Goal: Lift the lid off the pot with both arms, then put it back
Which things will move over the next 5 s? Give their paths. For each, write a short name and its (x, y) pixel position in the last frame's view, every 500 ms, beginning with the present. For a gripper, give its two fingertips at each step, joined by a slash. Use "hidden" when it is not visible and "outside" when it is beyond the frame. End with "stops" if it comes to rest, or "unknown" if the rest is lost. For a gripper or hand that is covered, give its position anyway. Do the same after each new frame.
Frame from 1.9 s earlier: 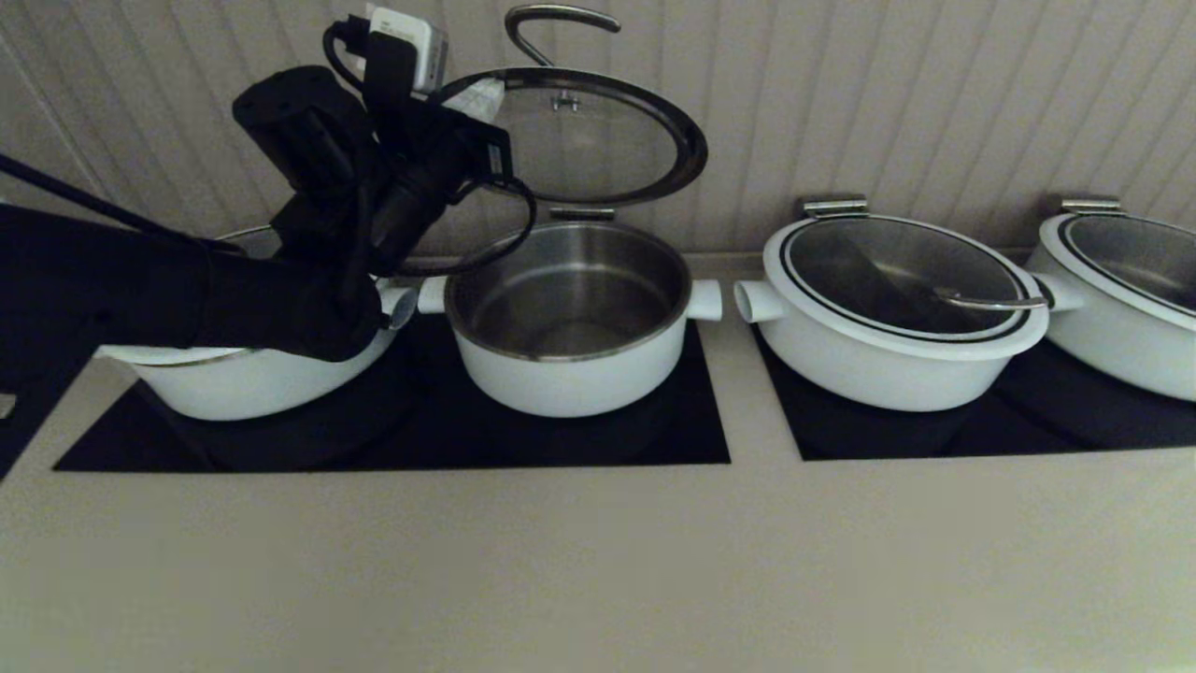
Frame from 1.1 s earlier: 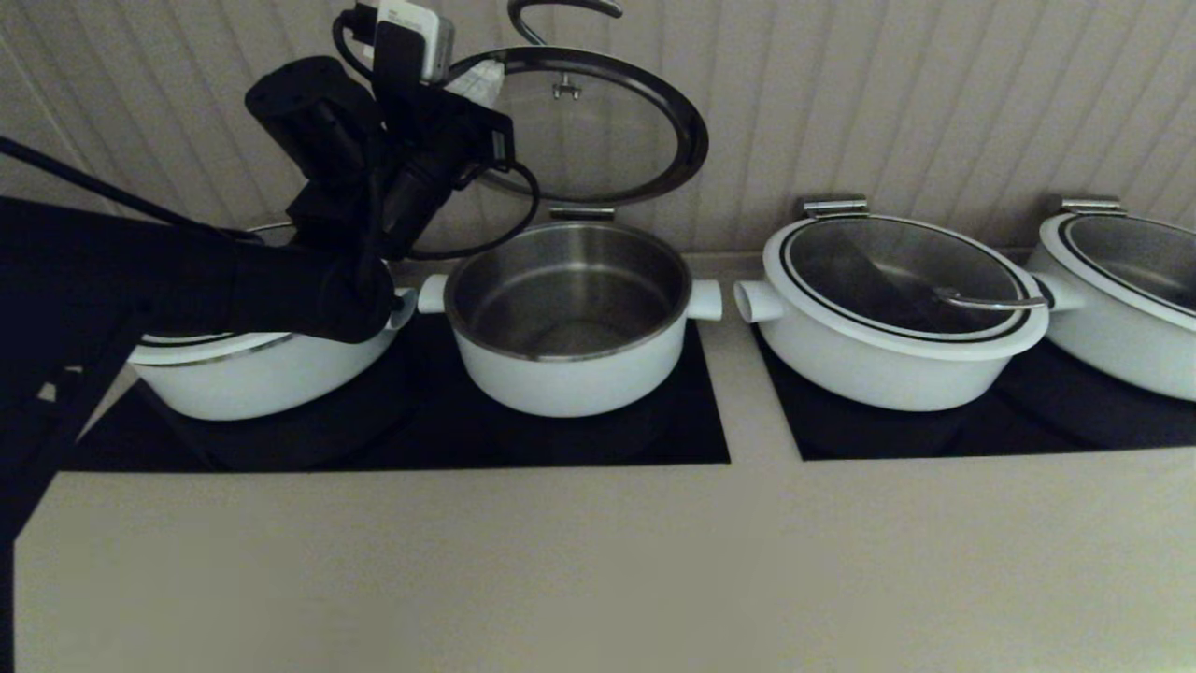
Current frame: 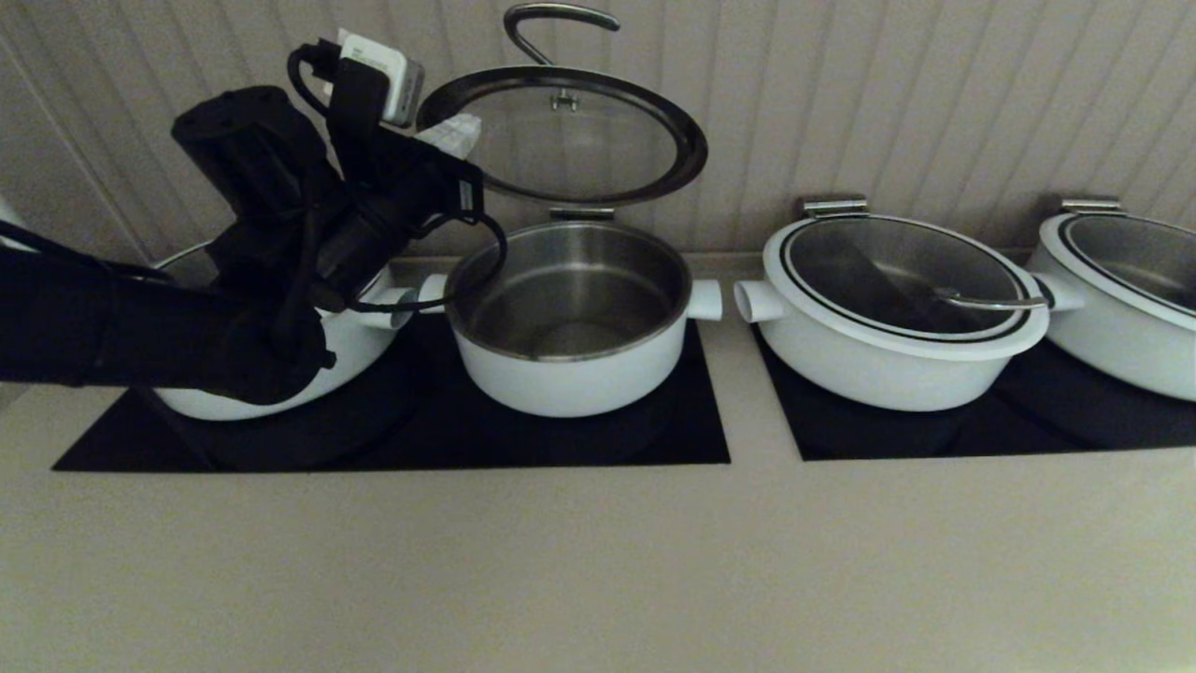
robot's left gripper: (474, 123)/(477, 124) (453, 128)/(456, 129) (439, 116)/(443, 118) (444, 103)/(447, 104) (450, 102)/(453, 103) (435, 57)/(439, 59) (443, 47)/(447, 49) (434, 49)/(437, 51) (441, 53)/(444, 55) (450, 71)/(452, 73) (453, 79)/(456, 81)

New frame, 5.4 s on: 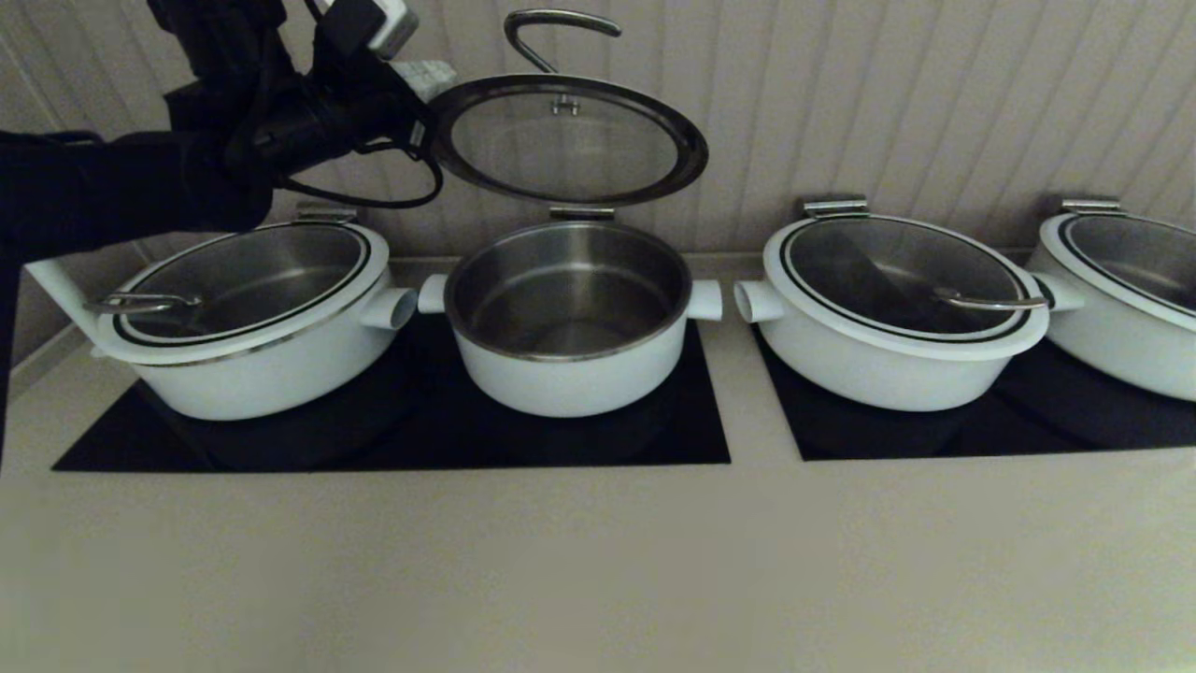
glass pot lid with metal handle: (562, 136) (562, 133) (562, 133) (562, 138) (562, 150) (562, 160) (562, 169) stops
robot's left gripper: (453, 76)/(455, 78) (447, 64)/(450, 66) (443, 63)/(446, 65) (443, 87)/(446, 89) (442, 115)/(445, 117) (442, 135)/(444, 137) (440, 154)/(443, 156) (436, 140)/(438, 143) (434, 91)/(436, 93) (465, 97)/(468, 99) (471, 150)/(473, 152)

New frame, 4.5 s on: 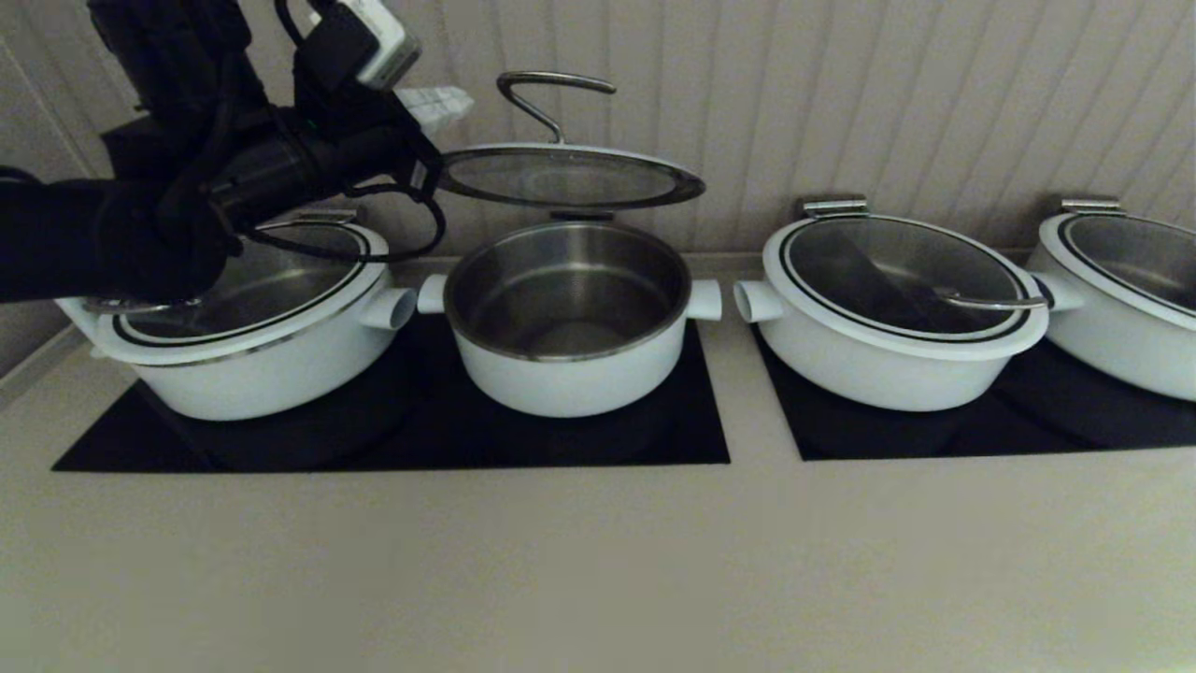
glass pot lid with metal handle: (562, 174) (562, 177) (562, 176) (562, 177) (562, 176) (562, 180) (562, 193) (564, 208) (564, 218) (565, 227) (566, 236)
robot's left gripper: (466, 100)/(469, 103) (471, 152)/(473, 154) (471, 179)/(474, 181) (468, 126)/(470, 129) (478, 127)/(480, 129) (485, 127)/(487, 129) (487, 144)/(489, 146) (485, 182)/(487, 184) (485, 204)/(487, 206) (487, 209)/(489, 212) (486, 218)/(488, 221)

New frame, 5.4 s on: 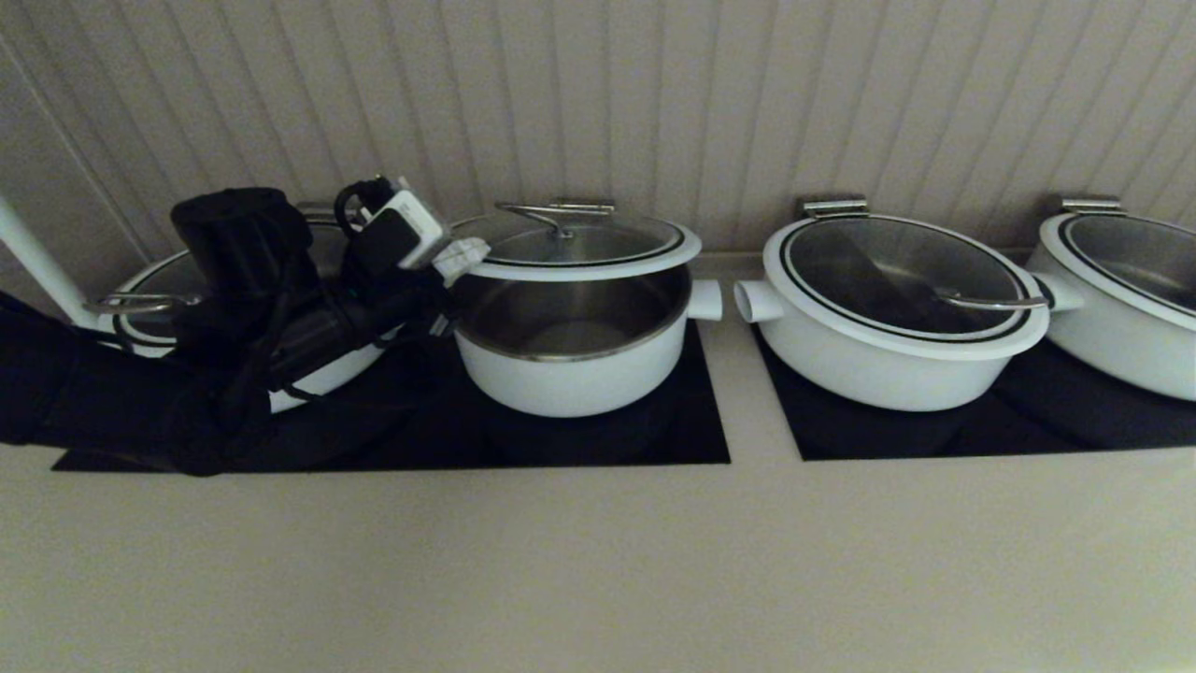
glass pot lid with metal handle: (566, 243) (566, 249) (566, 258) (566, 264) (566, 275) (566, 284) stops
robot's left gripper: (485, 244)/(487, 247) (487, 254)/(489, 256) (489, 264)/(491, 266) (489, 279)/(492, 282) (493, 296)/(495, 298) (499, 310)/(501, 312) (501, 321)/(503, 323) (499, 332)/(501, 334) (498, 335)/(499, 337) (492, 339)/(493, 341) (459, 328)/(461, 330)

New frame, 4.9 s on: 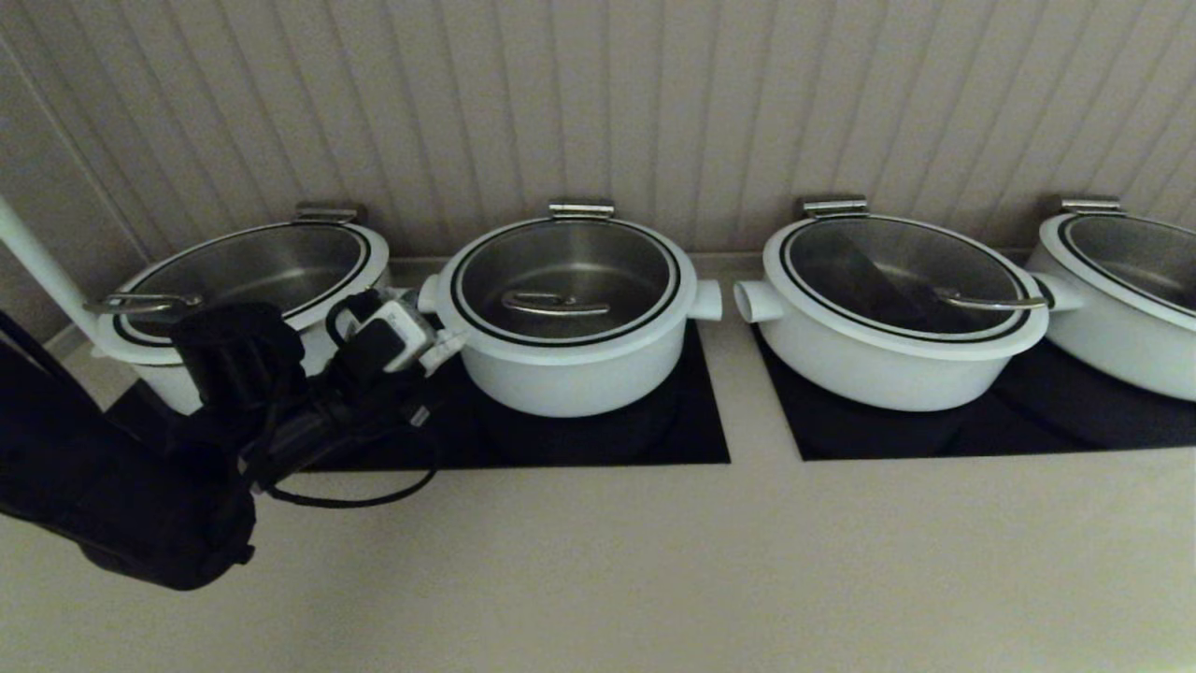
robot's left gripper: (464, 331)/(466, 333) (425, 315)/(427, 317) (373, 290)/(375, 292) (306, 306)/(309, 307) (258, 443)/(262, 444) (184, 630)/(188, 631) outside outside stops

